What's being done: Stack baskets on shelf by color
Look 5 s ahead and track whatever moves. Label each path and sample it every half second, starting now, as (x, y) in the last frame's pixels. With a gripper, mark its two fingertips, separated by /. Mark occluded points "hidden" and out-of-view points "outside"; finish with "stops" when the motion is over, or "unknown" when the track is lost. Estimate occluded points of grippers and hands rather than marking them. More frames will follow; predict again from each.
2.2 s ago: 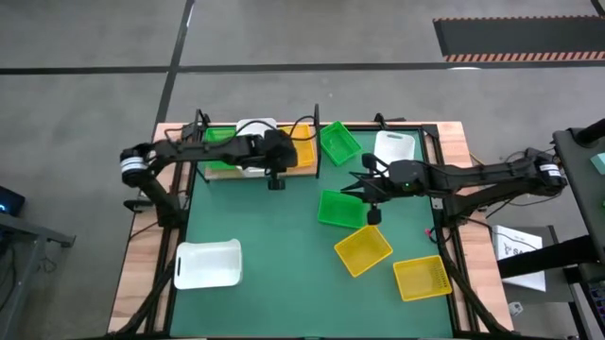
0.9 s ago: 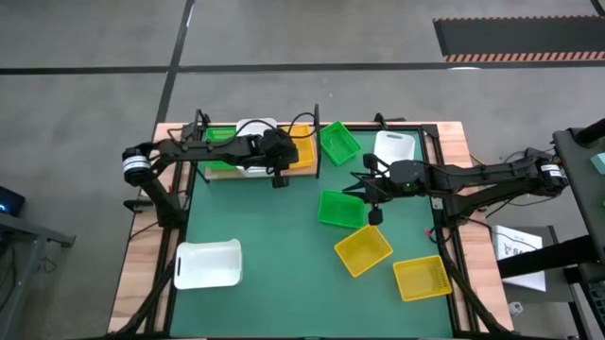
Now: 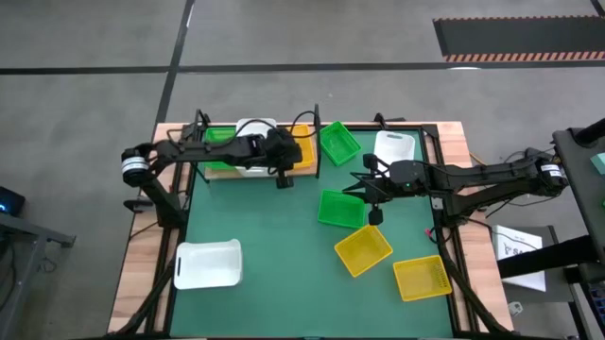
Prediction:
robot's left gripper: (298, 159)/(298, 159) (306, 159)/(306, 162) (304, 160)/(305, 168) (302, 164)/(302, 168) (298, 165)/(298, 167) (298, 159)/(298, 161) (291, 166)/(291, 169) (295, 173)/(295, 175) (291, 228)/(291, 231) (259, 267)/(260, 269) (232, 264)/(235, 265)

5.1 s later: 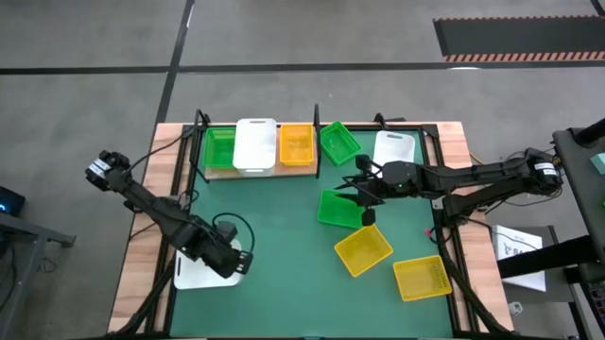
white plastic basket: (208, 263) (208, 263) (217, 261) (253, 234) (274, 182) (260, 141) (256, 138) (255, 137) (255, 137) (256, 141) (257, 147)
robot's left gripper: (232, 265)/(237, 267) (235, 264)/(246, 268) (243, 268)/(243, 268) (267, 271)/(267, 271) (259, 203)/(259, 203) (251, 155)/(251, 155) (252, 157)/(252, 157) (252, 158)/(252, 158) (255, 157)/(255, 157) stops

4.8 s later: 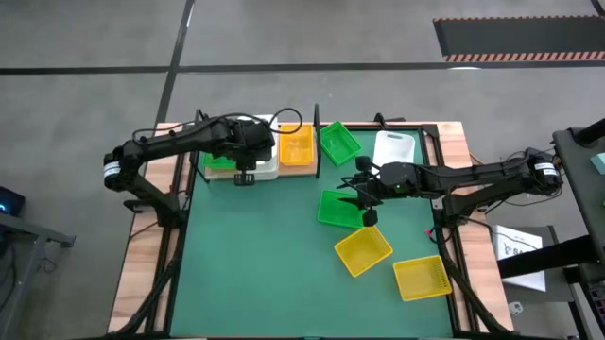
green plastic basket: (342, 209) (342, 209) (342, 209) (342, 209) (342, 209) (342, 209) (342, 209) (342, 209) (342, 209) (341, 210) (292, 221)
robot's left gripper: (255, 155)/(255, 160) (257, 152)/(257, 158) (282, 187)/(282, 190) (270, 173)/(270, 175) (268, 168)/(269, 170) (285, 190)/(286, 192) (288, 208)/(288, 210) (287, 206)/(287, 208) (270, 186)/(270, 188) (271, 189)/(271, 191) (272, 198)/(272, 200)
robot's right gripper: (338, 198)/(337, 189) (338, 198)/(337, 189) (338, 198)/(337, 190) (338, 197)/(337, 191) (338, 196)/(337, 192) (337, 196)/(337, 192) (335, 200)/(334, 194) (340, 208)/(339, 201) (370, 203)/(366, 196) (367, 206)/(366, 204) (326, 205)/(326, 205)

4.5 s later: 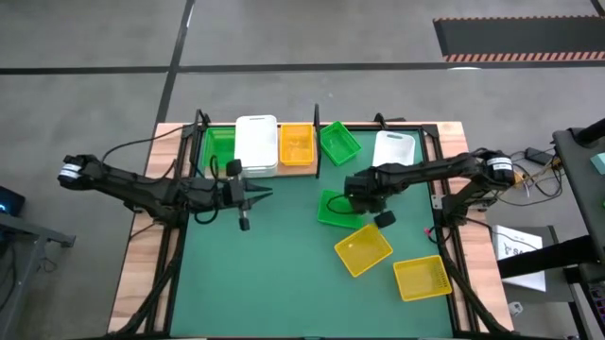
green plastic basket: (341, 210) (292, 221) (264, 228) (263, 228) (263, 229) (267, 226) (269, 212) (261, 187) (227, 147) (214, 136) (216, 140)
robot's left gripper: (271, 189)/(271, 191) (272, 198)/(272, 200) (245, 250)/(245, 252) (244, 241)/(239, 248) (252, 237)/(244, 246) (255, 246)/(254, 247) (262, 248)/(262, 248) (258, 208)/(258, 208) (228, 155)/(228, 155) (222, 145)/(222, 145) (227, 150)/(227, 150)
robot's right gripper: (367, 206)/(366, 204) (326, 205)/(326, 205) (329, 204)/(329, 204) (327, 205)/(327, 205) (329, 209)/(329, 209) (331, 210)/(331, 210) (331, 210)/(331, 210) (331, 210)/(331, 210) (325, 209)/(325, 209) (320, 210)/(320, 210) (319, 210)/(319, 209)

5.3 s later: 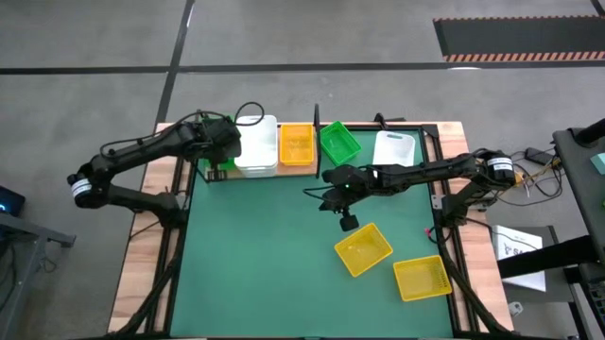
robot's left gripper: (227, 151)/(227, 151) (225, 158)/(225, 159) (224, 158)/(224, 161) (232, 156)/(232, 160) (230, 158)/(230, 162) (234, 149)/(236, 152) (260, 168)/(261, 172) (274, 190)/(274, 194) (272, 185)/(273, 190) stops
robot's right gripper: (319, 209)/(319, 209) (319, 209)/(319, 209) (319, 209)/(319, 209) (319, 209)/(319, 209) (319, 210)/(319, 210) (318, 209)/(318, 209) (318, 211)/(317, 210) (331, 229)/(329, 221) (338, 255)/(341, 249) (348, 272)/(352, 266) (344, 269)/(347, 264)

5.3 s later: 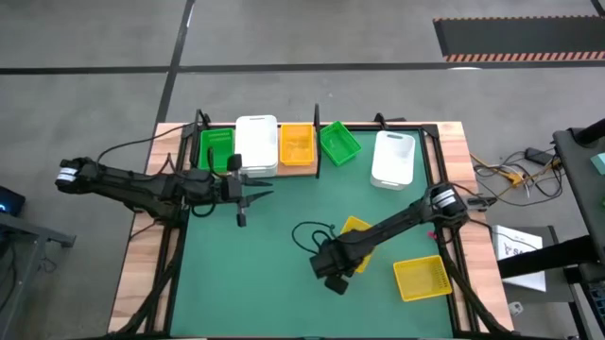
yellow plastic basket: (354, 245) (332, 246) (296, 203) (295, 175) (294, 147) (296, 137) (296, 141) (296, 143) hidden (297, 144) (297, 147)
robot's left gripper: (270, 184)/(271, 188) (262, 174)/(263, 179) (247, 167)/(249, 172) (234, 163)/(235, 168) (221, 160)/(223, 164) stops
robot's right gripper: (346, 268)/(346, 268) (336, 269)/(336, 269) (305, 228)/(305, 228) (297, 169)/(297, 169) (293, 154)/(293, 154) (299, 154)/(299, 153) (299, 156)/(299, 150) (296, 152)/(296, 150) (289, 155)/(289, 155) (292, 156)/(292, 156) (291, 162)/(291, 162)

